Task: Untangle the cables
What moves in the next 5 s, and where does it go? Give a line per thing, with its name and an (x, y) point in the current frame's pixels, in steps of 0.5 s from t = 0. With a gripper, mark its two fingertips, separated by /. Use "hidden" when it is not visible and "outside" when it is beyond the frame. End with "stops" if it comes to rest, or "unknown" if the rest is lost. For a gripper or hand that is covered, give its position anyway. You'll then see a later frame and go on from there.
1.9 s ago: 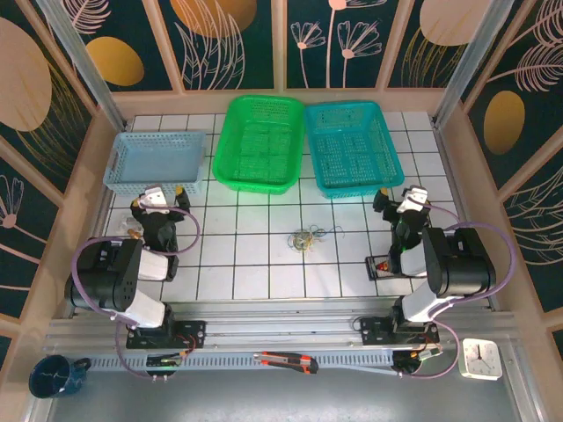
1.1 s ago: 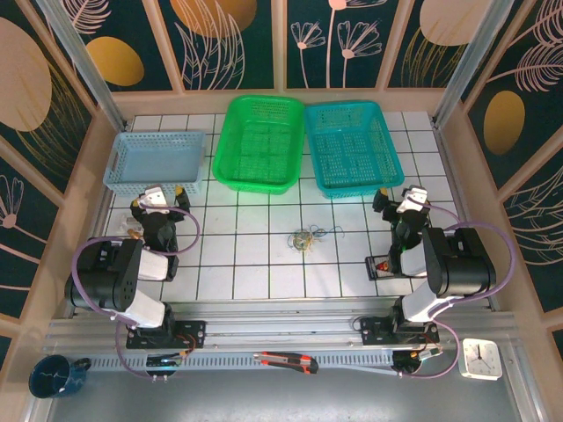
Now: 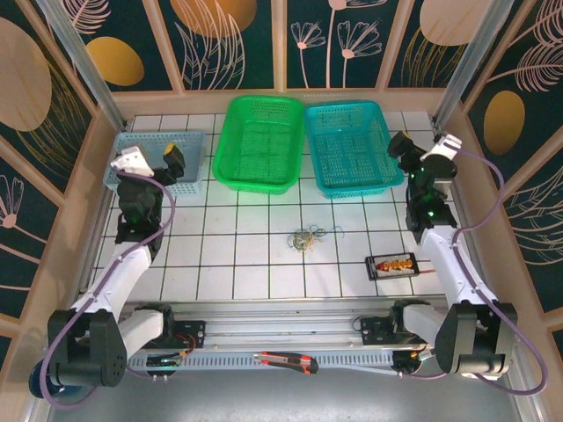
green plastic basket: (259, 143) (260, 143) (260, 143) (260, 144) (261, 144) (267, 144) (275, 143) stops
teal plastic basket: (353, 149) (353, 149) (355, 149) (374, 142) (381, 141) stops
tangle of thin colored cables: (306, 238) (306, 238) (306, 238) (306, 238) (306, 238) (306, 238) (306, 238) (303, 238) (287, 238) (281, 237) (281, 237)
white cable: (303, 240) (303, 240) (303, 240) (303, 240) (303, 240) (303, 240) (303, 240) (300, 240) (285, 239) (279, 239) (279, 239)
robot's left gripper: (136, 155)/(169, 145) (180, 150)/(209, 145) (198, 153)/(226, 148) (204, 159)/(230, 154) (210, 164)/(236, 158) (221, 165)/(246, 159) (230, 165)/(254, 159) (220, 190)/(242, 181) (219, 203)/(239, 194) (218, 206)/(238, 198) (231, 211)/(254, 207)
robot's right gripper: (404, 134)/(433, 150) (329, 161)/(357, 166) (280, 190)/(305, 192) (300, 174)/(326, 179) (299, 163)/(325, 167) (312, 186)/(339, 193) (312, 205)/(336, 211) (309, 237)/(332, 244) (265, 229)/(287, 233) (273, 228)/(295, 231) (287, 225)/(311, 229)

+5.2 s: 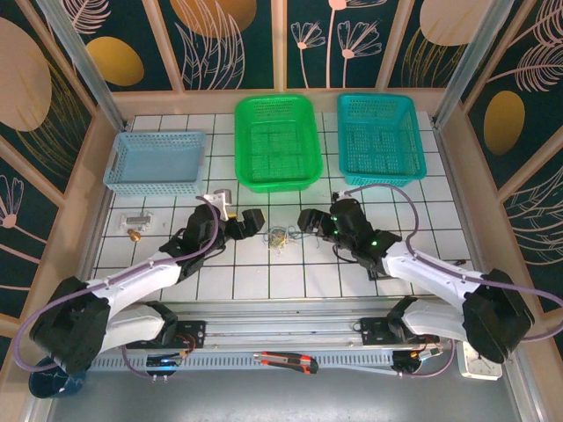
tangle of thin colored cables: (281, 237) (281, 237) (281, 237) (281, 237) (283, 236) (286, 235) (287, 232) (283, 226) (285, 226) (281, 229) (275, 233)
white cable: (279, 239) (281, 239) (281, 239) (281, 239) (284, 238) (287, 237) (289, 234) (285, 228) (287, 228) (283, 231) (276, 235)
robot's left gripper: (237, 216)/(261, 212) (252, 221)/(279, 223) (249, 222)/(274, 223) (246, 224)/(274, 226) (248, 224)/(276, 229) (257, 222)/(284, 229) (257, 231)/(283, 238) (250, 236)/(276, 243) (247, 223)/(274, 231) (261, 215)/(286, 228) (269, 220)/(280, 225)
robot's right gripper: (303, 217)/(325, 224) (316, 236)/(333, 242) (300, 240)/(312, 243) (291, 240)/(303, 245) (301, 229)/(309, 233) (304, 225)/(305, 225) (292, 207)/(292, 207) (286, 200)/(286, 200) (286, 204)/(286, 204) (280, 211)/(280, 211) (273, 201)/(273, 201)

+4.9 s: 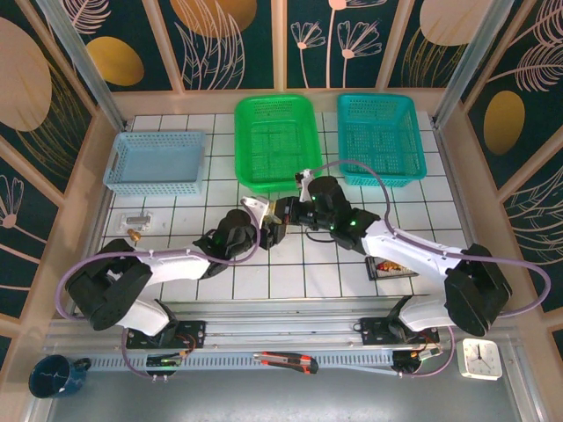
tangle of thin colored cables: (276, 230) (272, 239) (284, 224) (322, 178) (288, 212) (273, 225) (270, 226) (262, 225) (260, 225) (274, 225) (287, 225)
white cable: (277, 232) (273, 243) (286, 229) (323, 181) (288, 215) (272, 228) (268, 228) (260, 227) (259, 227) (272, 227) (284, 228)
robot's left gripper: (270, 215)/(285, 223) (264, 231)/(273, 235) (265, 228)/(276, 233) (261, 235)/(273, 241) (247, 222)/(273, 228) (228, 218)/(256, 217) (226, 219)/(254, 216) (216, 210)/(243, 202) (213, 215)/(239, 205) (219, 219)/(244, 211) (236, 228)/(257, 222)
robot's right gripper: (274, 207)/(274, 207) (283, 155)/(284, 155) (320, 114)/(320, 114) (329, 85)/(329, 85) (312, 117)/(312, 117) (313, 226)/(313, 226) (303, 223)/(319, 227) (268, 217)/(291, 217) (272, 222)/(281, 221) (300, 228)/(300, 228) (290, 227)/(307, 231)

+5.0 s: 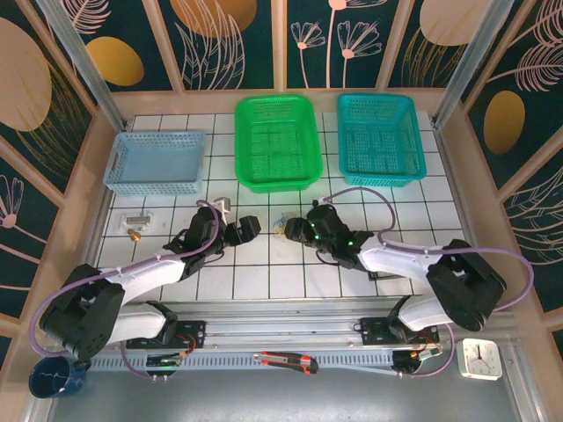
tangle of thin colored cables: (287, 225) (287, 228) (287, 230) (287, 233) (287, 234) (286, 237) (288, 239) stops
white cable: (284, 228) (284, 230) (284, 233) (283, 236) (283, 237) (283, 238) (282, 235) (281, 224) (279, 209) stops
robot's left gripper: (236, 228)/(257, 222) (237, 228)/(258, 221) (244, 230)/(264, 224) (262, 237)/(276, 234) (267, 235)/(278, 233) (271, 237)/(276, 237) (270, 233)/(270, 233) (268, 212)/(268, 212) (259, 190)/(260, 190) stops
robot's right gripper: (290, 226)/(307, 231) (288, 221)/(298, 222) (301, 231)/(302, 232) (288, 229)/(290, 230) (287, 229)/(288, 230) (288, 231)/(290, 232) (292, 234)/(294, 234) (297, 235)/(298, 236) (300, 237)/(301, 237) (296, 228)/(305, 233) (300, 212)/(313, 215)

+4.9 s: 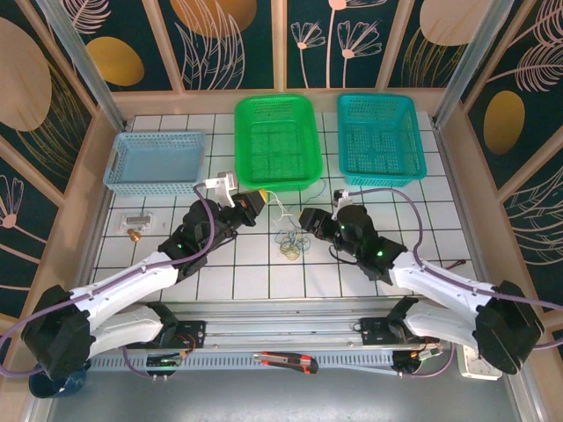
white cable: (281, 212) (281, 212) (281, 212) (281, 211) (282, 198) (284, 187) (287, 183) (275, 161) (259, 134) (244, 107) (296, 102)
robot's left gripper: (263, 191)/(263, 191) (263, 191)/(263, 191) (264, 191)/(264, 191) (264, 191)/(264, 191) (263, 191)/(264, 191) (248, 208)/(270, 210) (260, 216)/(283, 222) (276, 212)/(292, 216) (285, 218)/(294, 220) (287, 222)/(295, 224) (278, 208)/(298, 214)
robot's right gripper: (302, 213)/(312, 217) (293, 216)/(309, 212) (289, 222)/(305, 214) (283, 215)/(295, 208) (292, 199)/(293, 199) (295, 155)/(295, 155) (293, 150)/(293, 150) (287, 140)/(287, 140) (285, 116)/(285, 116) (291, 81)/(291, 81) (321, 68)/(321, 68)

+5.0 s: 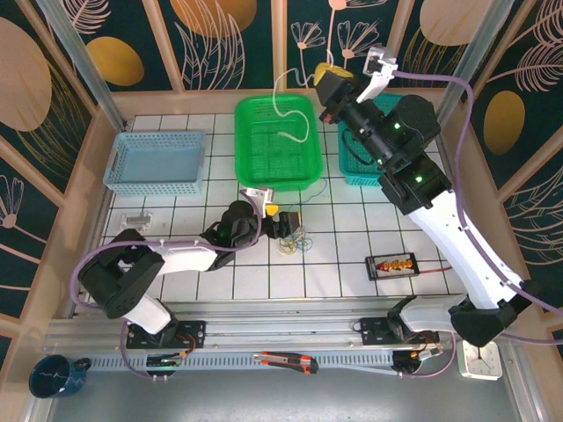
white cable: (296, 102) (322, 117) (348, 132) (374, 147) stops
robot's left gripper: (278, 208)/(299, 214) (266, 202)/(289, 207) (257, 201)/(280, 205) (253, 203)/(277, 205) (254, 206)/(277, 208) (253, 214)/(277, 213) (256, 218)/(279, 217) (256, 219)/(280, 218) (257, 219)/(281, 219) (262, 223)/(286, 225) (261, 224)/(285, 229)
robot's right gripper: (320, 68)/(320, 68) (391, 80)/(391, 80) (391, 110)/(392, 110) (373, 101)/(389, 111) (330, 141)/(346, 146) (309, 206)/(322, 207) (316, 235)/(324, 236) (312, 236)/(313, 237) (309, 211)/(309, 211) (305, 205)/(305, 205) (300, 193)/(301, 193)

